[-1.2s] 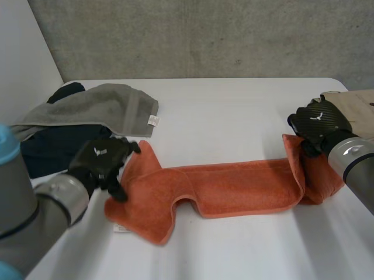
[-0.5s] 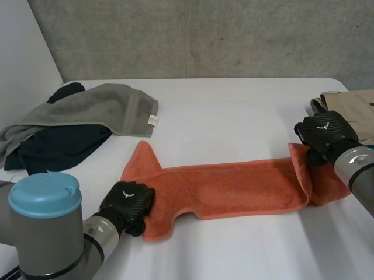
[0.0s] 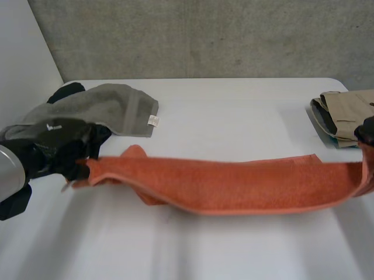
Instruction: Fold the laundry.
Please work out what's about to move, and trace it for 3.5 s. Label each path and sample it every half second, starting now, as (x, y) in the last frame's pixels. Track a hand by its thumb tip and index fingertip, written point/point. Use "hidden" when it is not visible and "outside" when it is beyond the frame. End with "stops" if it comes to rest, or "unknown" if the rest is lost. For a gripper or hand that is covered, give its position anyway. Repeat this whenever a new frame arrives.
orange towel: (227, 183) (222, 166) (216, 149) (218, 147) (222, 150) (221, 170) (217, 190) (216, 182)
left robot hand: (87, 173)/(93, 160) (98, 174)/(106, 161) (109, 174)/(118, 161) (113, 176)/(121, 162) (115, 178)/(120, 163) (100, 192)/(108, 175) (103, 189)/(113, 175) (116, 167)/(124, 156)
right robot hand: (371, 157)/(360, 143) (357, 154)/(348, 141) (343, 151)/(336, 138) (344, 157)/(336, 145) (348, 165)/(340, 153) (365, 178)/(354, 168) (357, 174)/(347, 164) (341, 159)/(334, 149)

